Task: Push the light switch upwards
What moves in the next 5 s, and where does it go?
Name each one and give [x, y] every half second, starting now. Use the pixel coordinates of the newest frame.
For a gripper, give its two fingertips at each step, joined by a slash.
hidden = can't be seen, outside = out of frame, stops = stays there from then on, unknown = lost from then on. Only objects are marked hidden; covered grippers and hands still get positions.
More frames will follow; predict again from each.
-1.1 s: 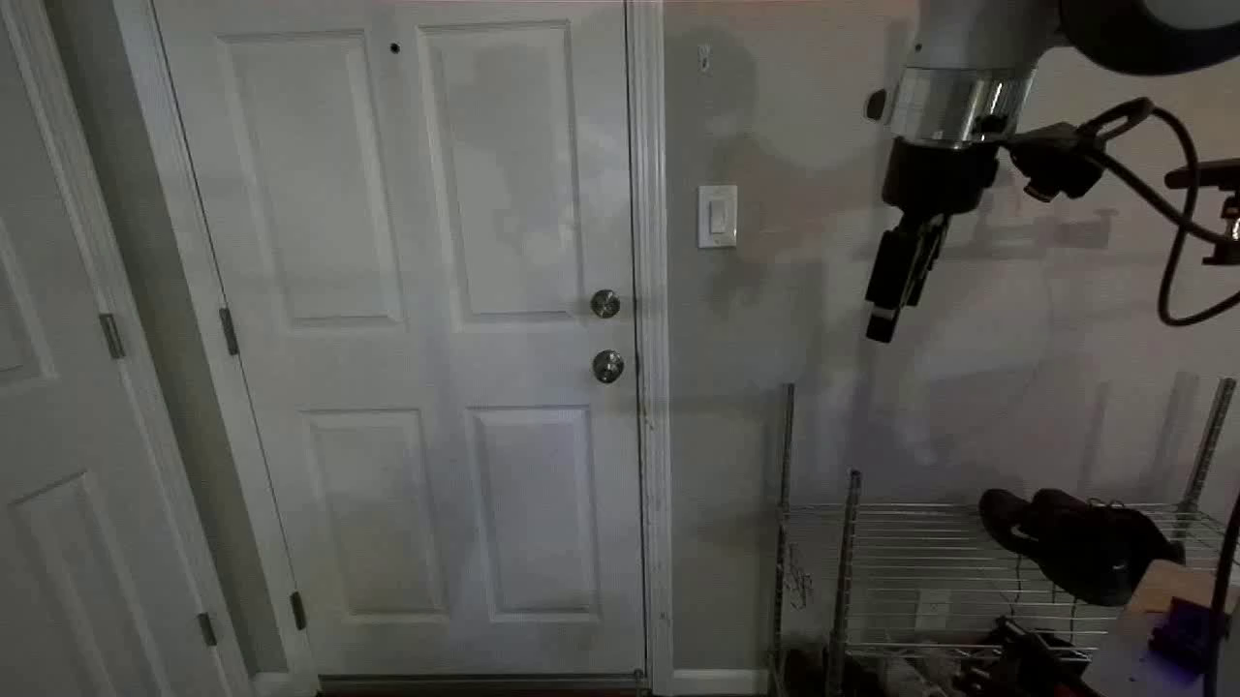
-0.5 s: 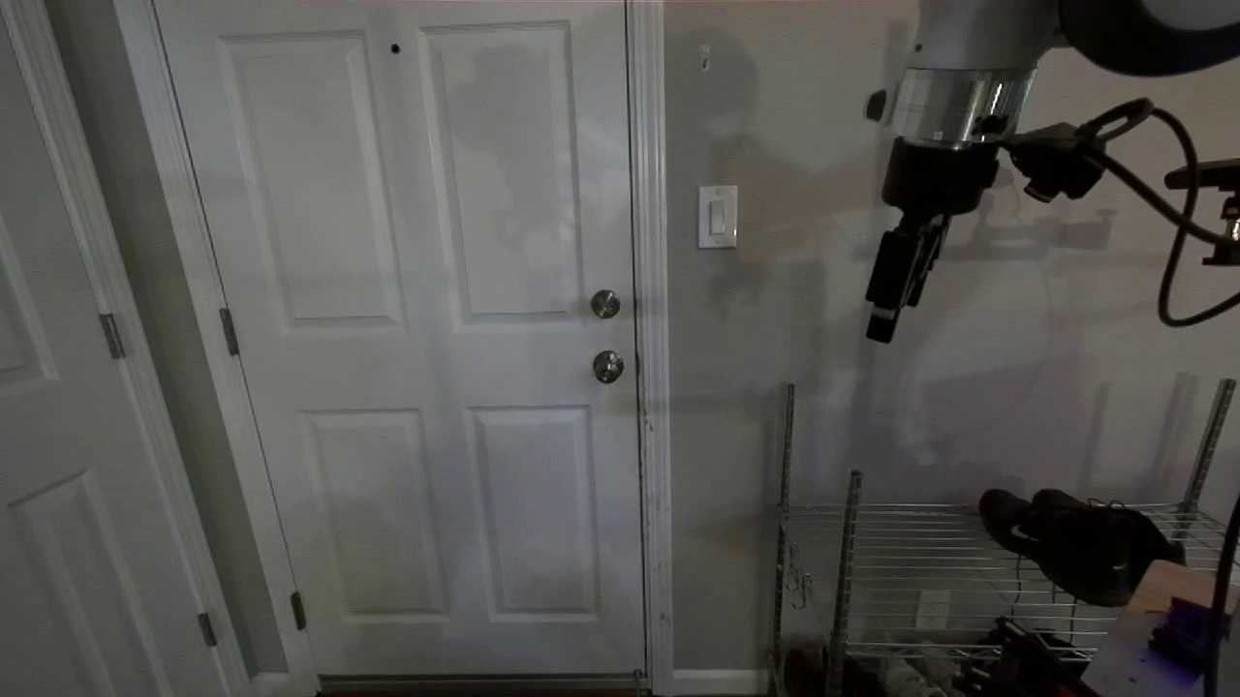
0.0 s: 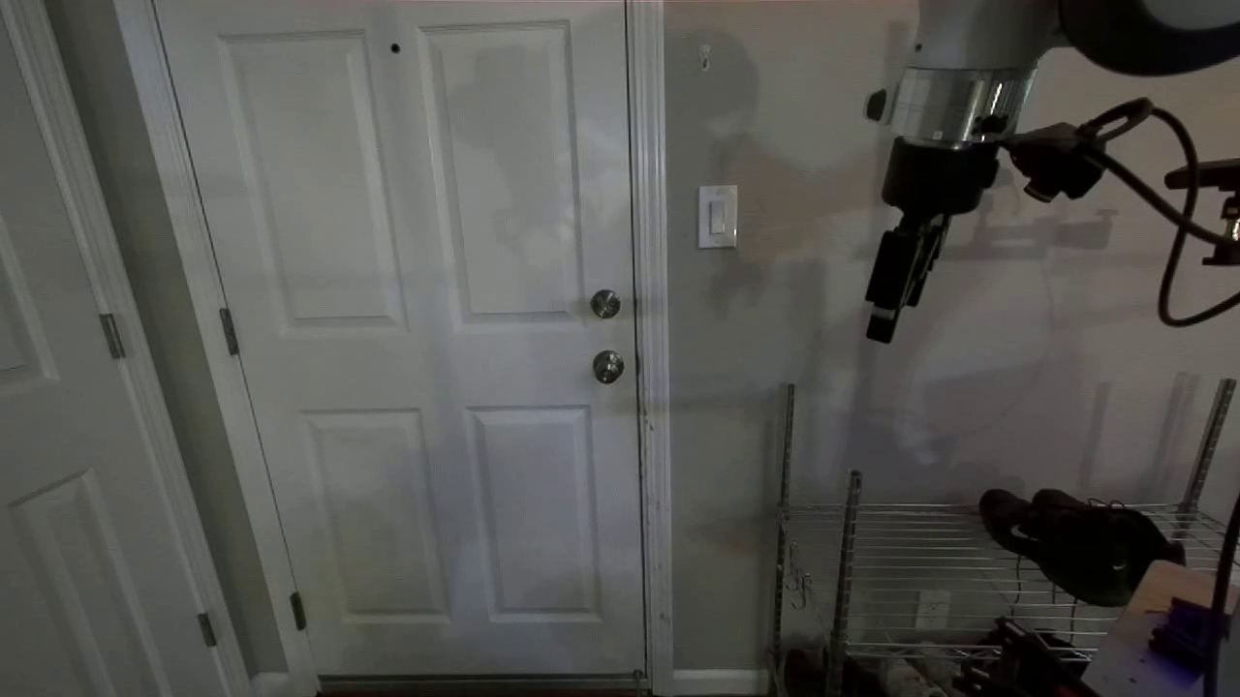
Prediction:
gripper: [906, 303]/[878, 336] [904, 304]/[876, 336] [856, 300]/[827, 327] [800, 283]/[787, 298] [774, 259]/[774, 260] [752, 243]/[752, 244] [737, 223]/[736, 224] [732, 210]/[731, 211] [727, 203]/[726, 204] stops

